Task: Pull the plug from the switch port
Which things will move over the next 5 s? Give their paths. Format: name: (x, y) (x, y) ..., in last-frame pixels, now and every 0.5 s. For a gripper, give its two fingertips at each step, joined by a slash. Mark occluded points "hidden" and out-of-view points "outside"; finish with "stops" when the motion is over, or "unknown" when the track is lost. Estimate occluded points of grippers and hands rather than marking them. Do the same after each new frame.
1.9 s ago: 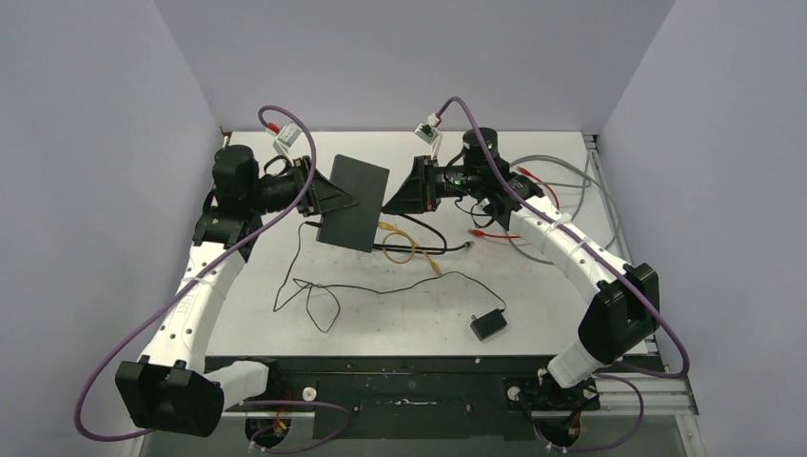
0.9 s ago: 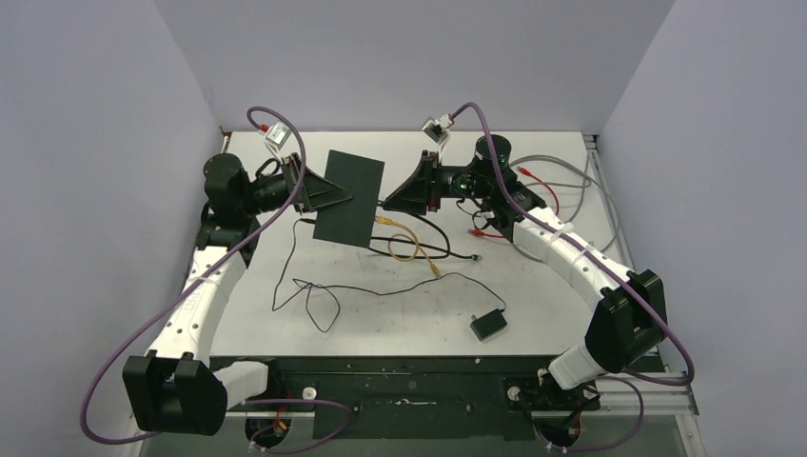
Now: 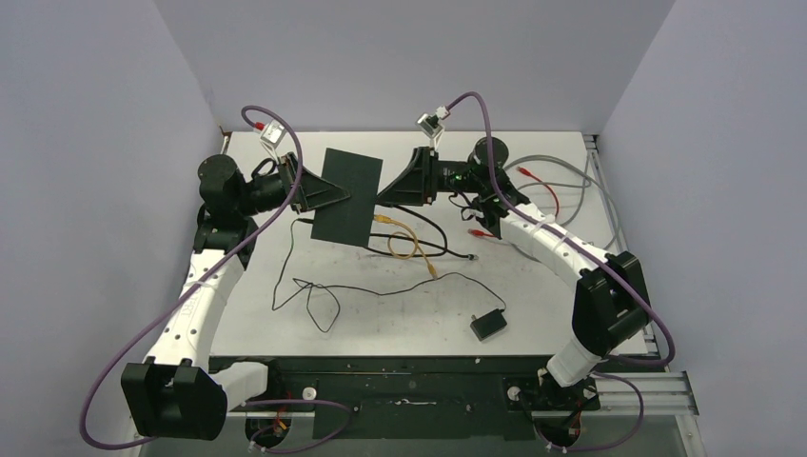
robot's right gripper: (377, 198)/(377, 196) (376, 203)/(375, 201) (375, 202)/(374, 202) (375, 204)/(375, 203) (377, 203)/(378, 201) (381, 204)/(381, 202) (383, 204)/(385, 201) (400, 195)/(401, 194) (393, 177)/(397, 180) (375, 180)/(376, 189) (373, 184)/(373, 192)

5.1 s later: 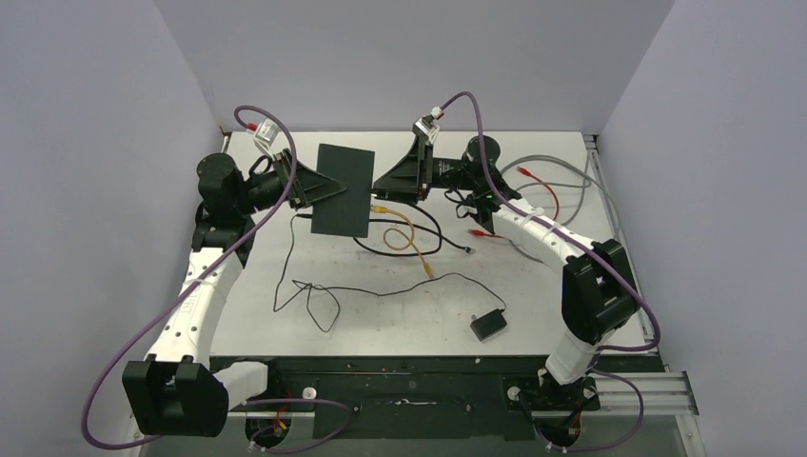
black ethernet cable: (410, 228) (416, 230) (424, 231) (423, 230) (422, 229) (422, 231) (425, 231) (427, 232) (422, 231) (415, 230) (414, 230)
robot's right gripper: (373, 186)/(373, 194) (371, 192)/(371, 197) (371, 196)/(371, 198) (374, 200)/(374, 200) (376, 191)/(376, 190) (378, 192)/(379, 190) (380, 191)/(381, 190) (383, 191)/(384, 189) (412, 174)/(417, 170) (398, 179)/(406, 177) (383, 198)/(384, 198)

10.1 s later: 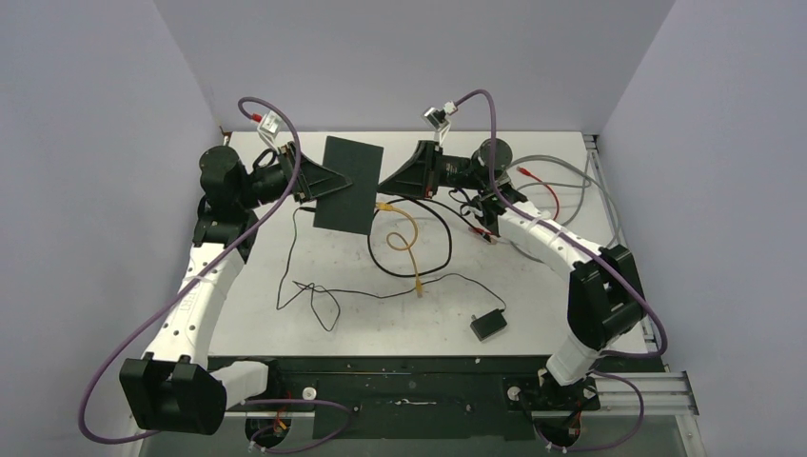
robot's right gripper: (378, 188)/(378, 187) (380, 190)/(380, 188) (382, 193)/(383, 191) (385, 193)/(386, 190) (404, 179)/(409, 176) (389, 193)/(393, 194) (374, 194)/(374, 194) (373, 196)/(373, 197) (372, 195)/(372, 196) (373, 195)/(374, 195) (377, 194)/(379, 193)

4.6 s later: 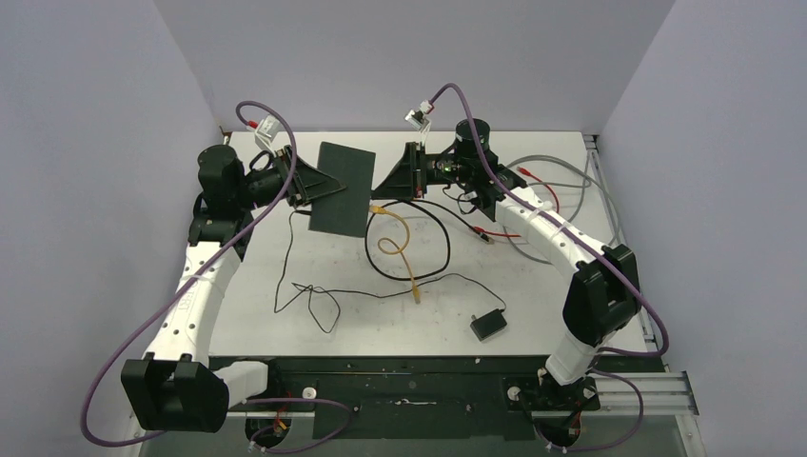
black network switch: (343, 189) (346, 192) (345, 192) (334, 183) (331, 180) (331, 180) (331, 179) (331, 174) (331, 172) (332, 173) (337, 180)
black ethernet cable: (417, 230) (419, 231) (417, 232) (407, 230) (405, 227) (404, 226) (401, 224) (393, 220) (385, 217) (388, 216) (391, 220)
yellow ethernet cable: (396, 247) (398, 249) (398, 247) (393, 240) (391, 234) (390, 234) (390, 231) (390, 224) (395, 222) (404, 224) (408, 228)
robot's left gripper: (343, 185)/(345, 182) (346, 185)/(348, 182) (342, 188)/(344, 185) (331, 176)/(332, 175) (329, 175)/(331, 171) (330, 177)/(331, 173) (330, 174)/(332, 170) (330, 169)/(331, 165) (330, 168)/(331, 164) (333, 169)/(334, 165) (336, 176)/(337, 172)
robot's right gripper: (373, 195)/(374, 195) (379, 194)/(381, 193) (386, 200)/(389, 198) (406, 196)/(419, 194) (401, 172)/(414, 166) (383, 180)/(390, 172) (378, 188)/(383, 184) (370, 192)/(374, 192) (365, 183)/(366, 186) (364, 182)/(365, 184) (371, 190)/(371, 191)

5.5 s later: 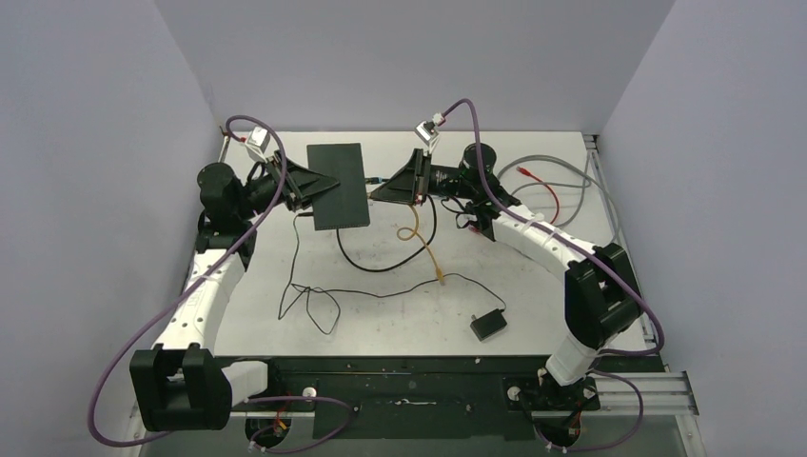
black network switch: (338, 187) (338, 192) (315, 175) stops
black ethernet cable: (393, 221) (393, 222) (381, 202) stops
yellow ethernet cable: (410, 232) (411, 234) (384, 210) (387, 208) (387, 208) (379, 208) (377, 208) (380, 215) (379, 213) (375, 206) (382, 215)
robot's left gripper: (335, 182)/(336, 178) (335, 188)/(335, 184) (314, 172)/(314, 168) stops
robot's right gripper: (374, 194)/(375, 195) (375, 197)/(375, 197) (376, 192)/(379, 198) (367, 183)/(370, 192) (359, 171)/(361, 179) (352, 177)/(354, 183) (350, 175)/(352, 181) (349, 178)/(350, 180) (349, 173)/(351, 179) (347, 171)/(349, 176) (348, 172)/(348, 173)

